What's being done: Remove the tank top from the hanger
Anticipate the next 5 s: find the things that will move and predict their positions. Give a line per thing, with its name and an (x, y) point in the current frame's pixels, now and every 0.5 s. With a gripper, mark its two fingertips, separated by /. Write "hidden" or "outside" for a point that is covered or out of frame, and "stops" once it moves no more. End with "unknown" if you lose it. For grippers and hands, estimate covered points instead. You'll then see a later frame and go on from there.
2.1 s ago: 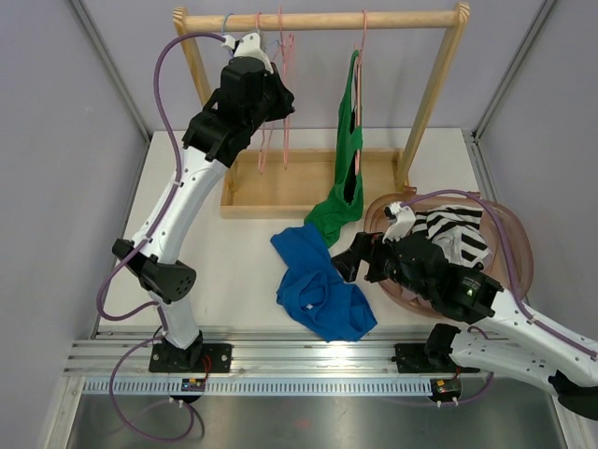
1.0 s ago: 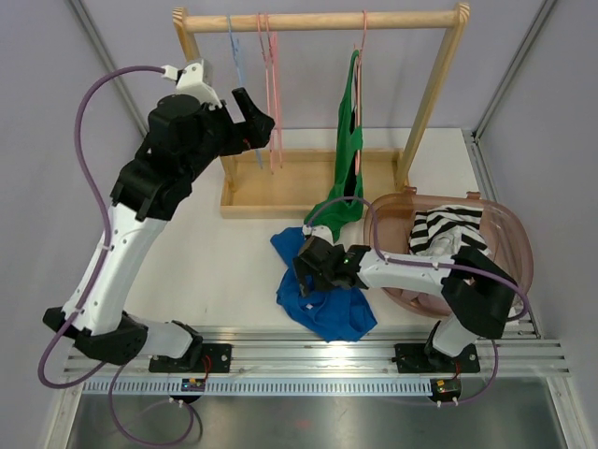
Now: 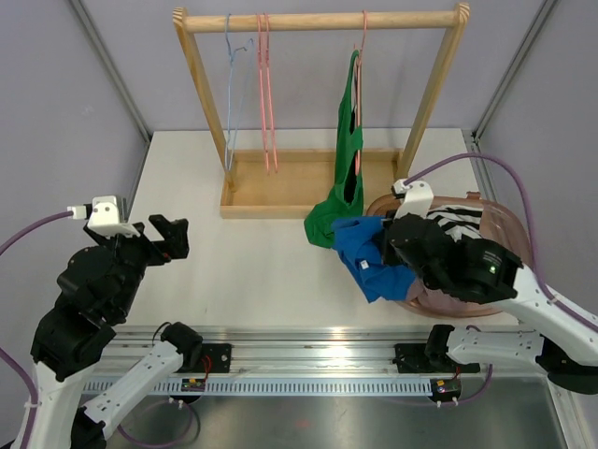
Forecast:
green tank top: (340, 173) (340, 173) (340, 173) (340, 173) (340, 173) (340, 173) (338, 170) (334, 161) (311, 173) (294, 224) (288, 248)
blue tank top: (374, 256) (433, 243) (421, 252) (416, 252) stops
pink wire hanger: (359, 98) (359, 98) (359, 98) (359, 98) (359, 98) (359, 98) (350, 97) (328, 95) (299, 100) (279, 193) (268, 248)
robot's left gripper: (144, 223)/(185, 219) (146, 223)/(187, 220) (178, 193)/(213, 194) (243, 135)/(279, 142) (318, 121)/(361, 131) (342, 101)/(373, 110) (340, 94)/(341, 94) (326, 88)/(326, 89) (296, 100)/(297, 100) (276, 195)/(276, 195) (269, 256)/(269, 256)
robot's right gripper: (379, 236)/(379, 236) (444, 216)/(444, 216) (410, 245)/(410, 245) (412, 207)/(445, 220) (423, 221)/(457, 232) (403, 243)/(433, 248) (400, 247)/(429, 250) (398, 248)/(426, 251) (394, 246)/(422, 248) (370, 229)/(387, 232) (307, 229)/(331, 228)

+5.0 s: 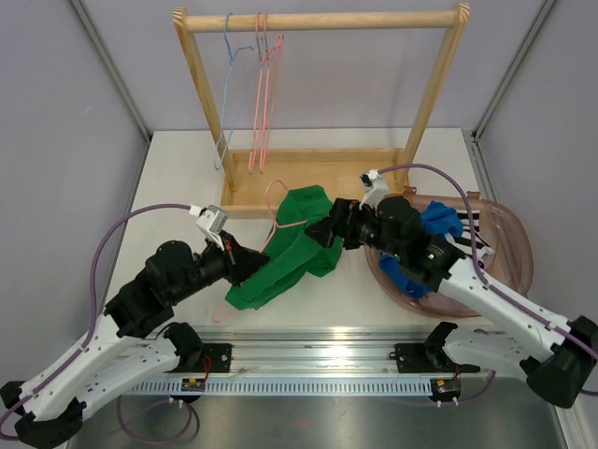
green tank top: (288, 248) (288, 248) (290, 249) (286, 251) (295, 265) (300, 269) stops
pink wire hanger: (268, 248) (265, 250) (259, 254) (246, 225) (255, 175) (246, 143) (272, 158) (286, 136) (294, 103) (298, 97) (296, 95)
robot's left gripper: (269, 256)/(269, 256) (263, 259)/(264, 259) (251, 265)/(251, 265) (241, 259)/(242, 259) (257, 217)/(257, 218) (255, 188)/(255, 188) (271, 204)/(271, 204) (288, 147)/(288, 147) (294, 116)/(294, 116) (300, 103)/(300, 103) (299, 99)/(301, 98)
robot's right gripper: (307, 229)/(331, 228) (313, 225)/(315, 225) (339, 206)/(339, 206) (322, 220)/(322, 220) (309, 257)/(309, 257) (294, 255)/(323, 250) (319, 233)/(350, 231) (325, 237)/(356, 235) (334, 239)/(365, 237) (337, 244)/(368, 242) (337, 250)/(368, 247)

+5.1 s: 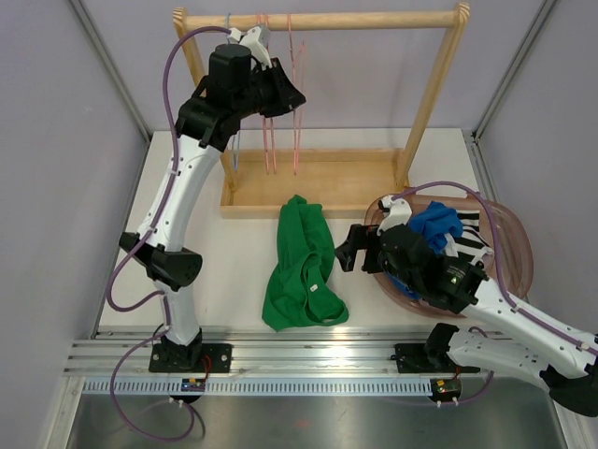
green tank top: (302, 269) (302, 269) (302, 269) (305, 269) (334, 248) (387, 230) (432, 245) (426, 251) (422, 251) stops
blue tank top: (417, 250) (417, 250) (417, 250) (417, 250) (417, 250) (416, 251) (412, 255) (407, 260) (405, 265) stops
robot's left gripper: (298, 99)/(303, 98) (270, 99)/(302, 95) (204, 155)/(240, 154) (164, 213)/(203, 213) (155, 232)/(194, 227) (149, 233)/(188, 226) (144, 233)/(184, 224) (133, 237)/(172, 225) (128, 238)/(167, 223) (119, 241)/(160, 228) (108, 257)/(153, 247)
robot's right gripper: (337, 250)/(368, 247) (320, 258)/(351, 251) (302, 267)/(332, 260) (302, 269)/(304, 268) (334, 232)/(335, 232) (407, 200)/(408, 200) (436, 233)/(437, 234) (411, 233)/(420, 237) (403, 226)/(433, 239) (422, 200)/(457, 211) (449, 218)/(492, 222)

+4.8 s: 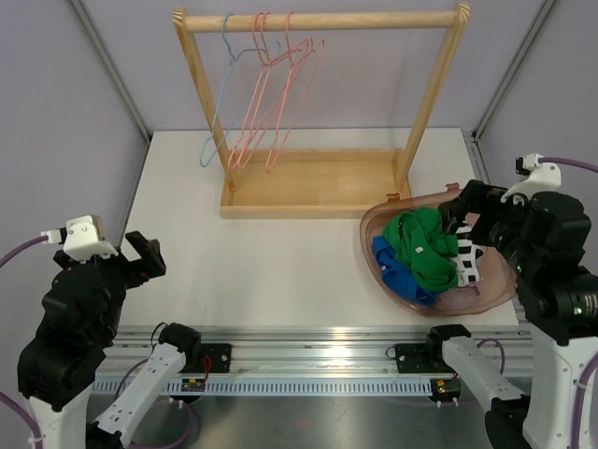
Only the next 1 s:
robot's right gripper: (442, 205)/(483, 211) (451, 225)/(495, 230) (447, 226)/(490, 231)

